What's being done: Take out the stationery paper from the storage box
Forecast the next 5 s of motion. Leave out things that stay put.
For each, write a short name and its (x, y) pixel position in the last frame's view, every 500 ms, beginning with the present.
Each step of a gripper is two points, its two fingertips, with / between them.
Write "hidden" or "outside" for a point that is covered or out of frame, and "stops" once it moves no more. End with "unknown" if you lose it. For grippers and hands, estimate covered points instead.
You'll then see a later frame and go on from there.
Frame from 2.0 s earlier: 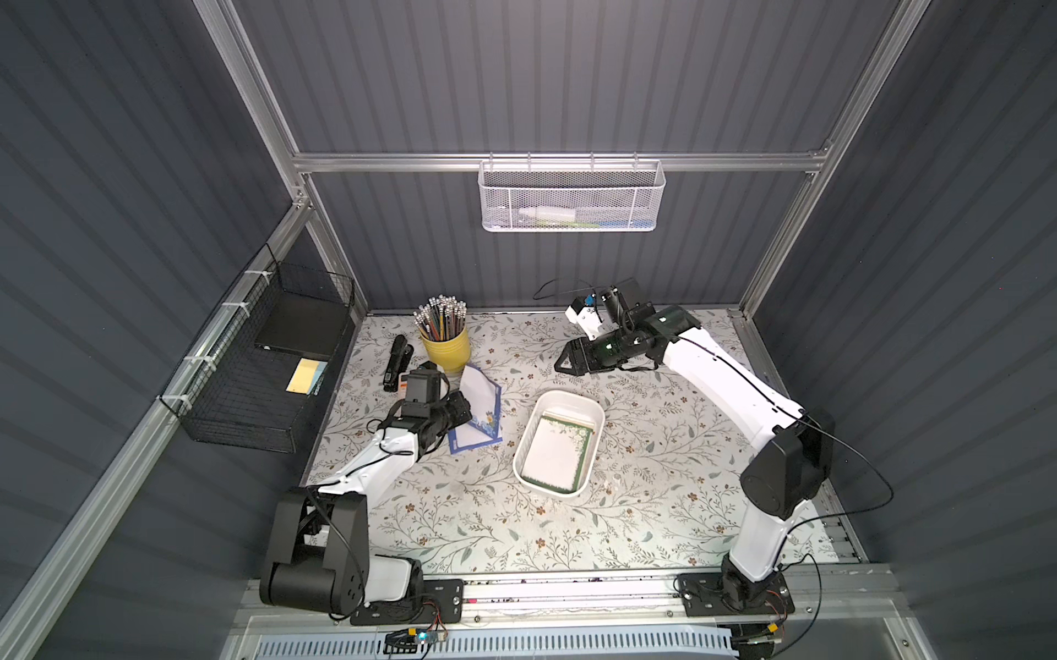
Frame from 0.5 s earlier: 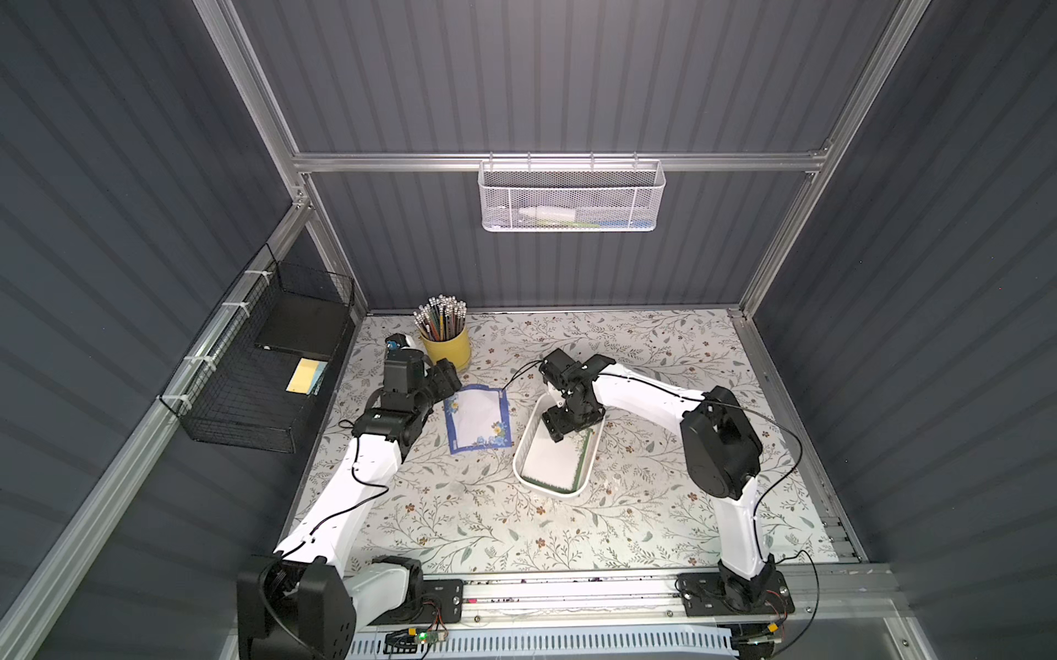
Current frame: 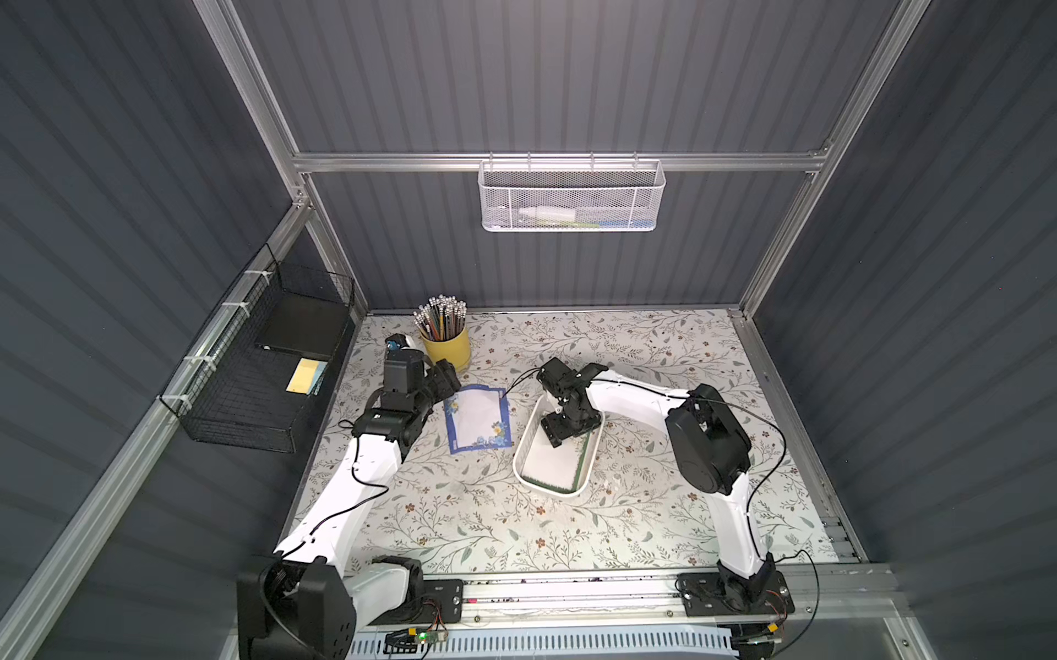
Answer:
robot's left gripper: (425, 378)/(452, 364) (426, 379)/(452, 366) (427, 383)/(453, 370) (427, 384)/(453, 371) (430, 385)/(456, 372) (431, 387)/(456, 374) (478, 413)/(500, 404) (496, 418)/(510, 411) (508, 434)/(521, 426) (520, 438)/(528, 433) (525, 428)/(525, 428)

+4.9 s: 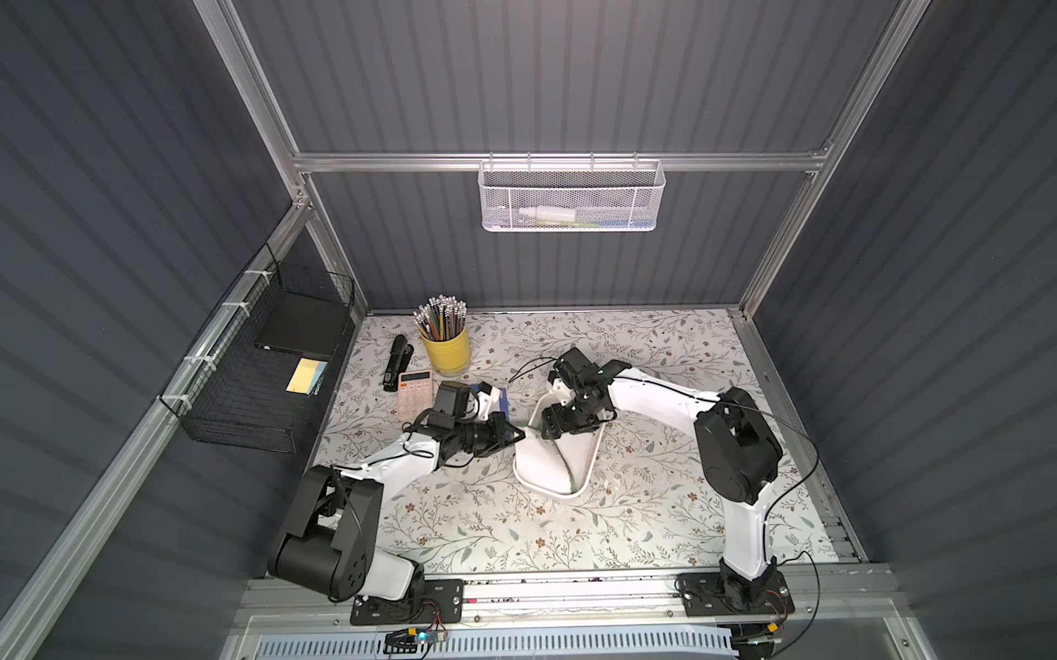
green-bordered paper: (545, 457) (537, 429) (524, 376) (511, 391) (498, 407) (491, 416) stops
robot's left gripper: (525, 433)/(525, 433) (530, 397)/(530, 397) (512, 347)/(512, 347) (446, 343)/(452, 341) (461, 370)/(461, 370) (447, 351)/(473, 347) (452, 362)/(477, 357) (456, 369)/(480, 364) stops
robot's right gripper: (544, 437)/(569, 431) (551, 399)/(579, 393) (615, 327)/(616, 327) (607, 327)/(608, 327) (602, 336)/(602, 336) (533, 391)/(565, 383) (540, 436)/(573, 419) (547, 445)/(579, 426) stops

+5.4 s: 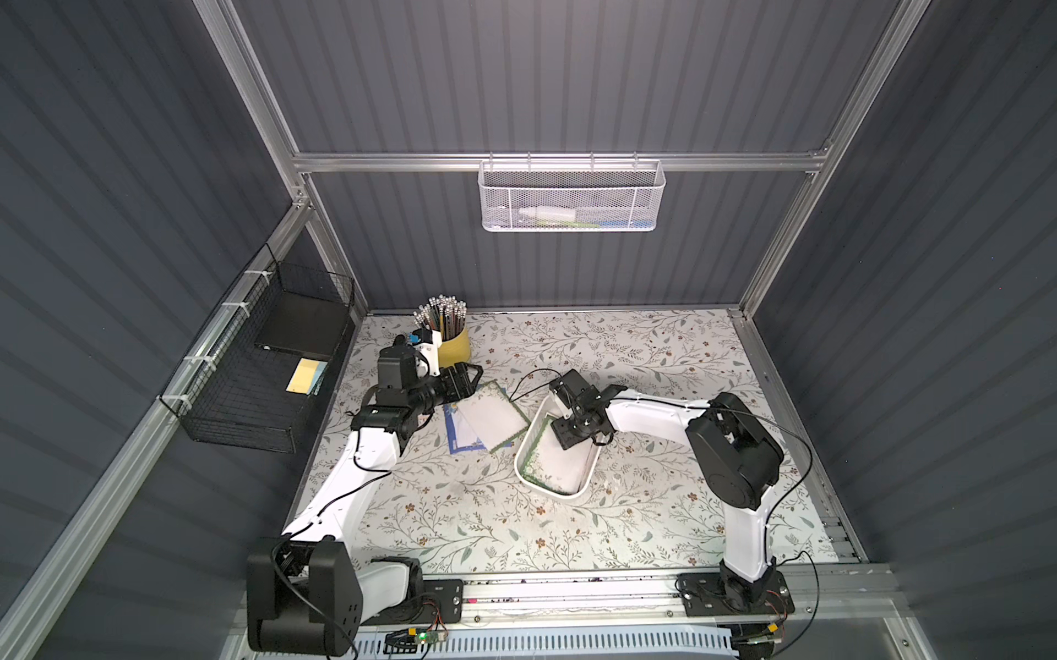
green-bordered paper: (560, 454) (560, 454) (561, 455) (562, 455) (563, 455) (555, 450) (557, 439) (557, 411) (551, 402) (545, 399) (530, 393)
robot's left gripper: (458, 373)/(481, 368) (460, 376)/(482, 370) (460, 378)/(482, 372) (460, 378)/(482, 372) (460, 378)/(482, 372) (461, 380)/(482, 374) (468, 380)/(489, 375) (496, 379)/(510, 379) (524, 397)/(537, 398) (532, 395)/(534, 395) (515, 389)/(515, 389)
robot's right gripper: (558, 439)/(578, 429) (560, 442)/(582, 431) (556, 449)/(587, 433) (555, 454)/(587, 439) (561, 449)/(579, 441) (564, 441)/(565, 441) (567, 421)/(567, 420) (572, 389)/(573, 389) (561, 376)/(561, 376) (556, 378)/(557, 377) (554, 377)/(567, 371)

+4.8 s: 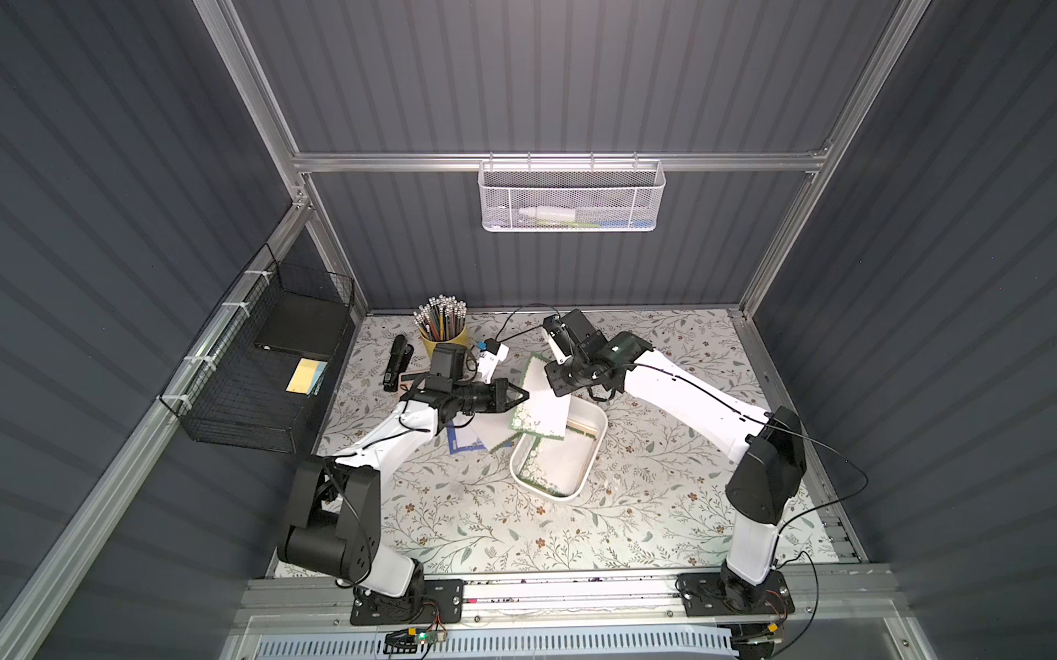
green-bordered paper: (542, 398) (487, 375) (488, 394) (489, 413) (488, 425) stops
green-bordered paper: (557, 455) (557, 455) (557, 455) (557, 455) (557, 455) (557, 455) (558, 455) (556, 455) (550, 453) (550, 442) (552, 429)
robot's left gripper: (528, 393)/(528, 393) (473, 374)/(473, 374) (473, 402)/(473, 402) (474, 408)/(474, 408) (462, 429)/(482, 419) (420, 379)/(453, 364) (422, 387)/(453, 372) (423, 388)/(453, 372) (425, 390)/(455, 374) (429, 395)/(459, 380) (441, 396)/(469, 382)
robot's right gripper: (552, 379)/(564, 373) (556, 381)/(570, 375) (556, 385)/(570, 379) (557, 395)/(571, 389) (551, 405)/(567, 398) (550, 452)/(582, 435) (549, 454)/(582, 435) (551, 452)/(577, 439) (557, 442)/(564, 438) (559, 439)/(560, 438) (565, 407)/(565, 407)

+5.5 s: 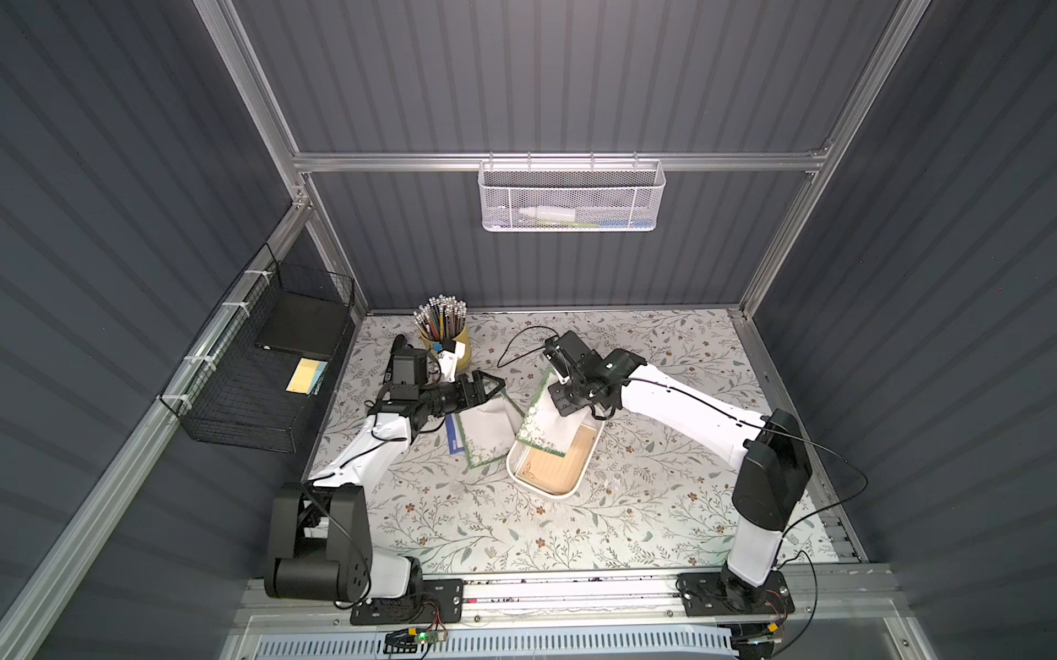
green-bordered paper: (553, 416) (546, 422) (542, 436) (538, 447) (538, 447) (538, 447) (538, 446) (535, 436) (512, 411) (480, 400) (479, 415)
robot's left gripper: (485, 388)/(504, 382) (526, 402)/(541, 400) (533, 396)/(533, 396) (515, 397)/(536, 396) (516, 407)/(531, 406) (522, 410)/(530, 410) (526, 409)/(529, 408) (527, 411)/(527, 411) (519, 364)/(519, 364) (464, 364)/(464, 364) (476, 373)/(476, 373)
robot's right gripper: (566, 394)/(566, 394) (556, 376)/(556, 375) (554, 381)/(554, 381) (556, 391)/(556, 391) (558, 397)/(558, 397) (557, 398)/(557, 398) (557, 399)/(557, 399) (557, 401)/(557, 400) (557, 401)/(558, 401) (562, 410)/(563, 410) (561, 424)/(574, 418)

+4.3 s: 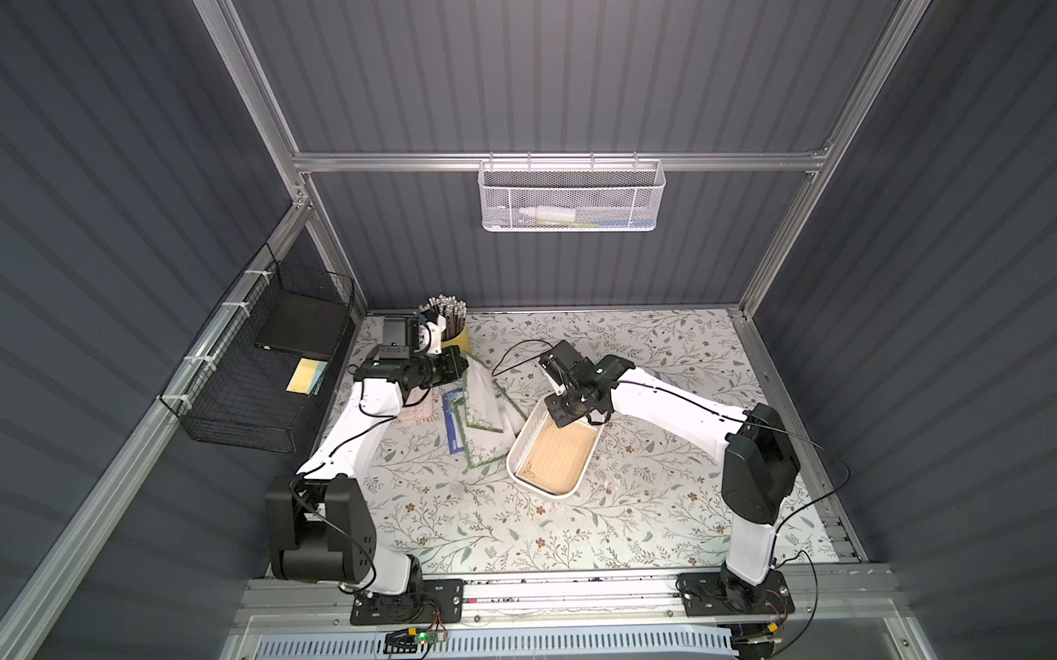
green-bordered paper: (482, 394) (478, 412) (481, 423) (484, 435) (487, 446) stops
robot's left gripper: (469, 362)/(469, 362) (473, 376)/(473, 376) (477, 389)/(478, 389) (451, 406)/(473, 399) (430, 391)/(462, 381) (430, 392)/(462, 382) (431, 393)/(463, 382) (433, 394)/(465, 383) stops
robot's right gripper: (562, 409)/(562, 409) (559, 420)/(572, 414) (559, 427)/(574, 420) (555, 438)/(581, 427) (554, 446)/(584, 432) (559, 443)/(577, 435) (566, 437)/(567, 436) (571, 434)/(571, 434) (560, 427)/(585, 416) (559, 440)/(589, 426) (559, 439)/(576, 432)

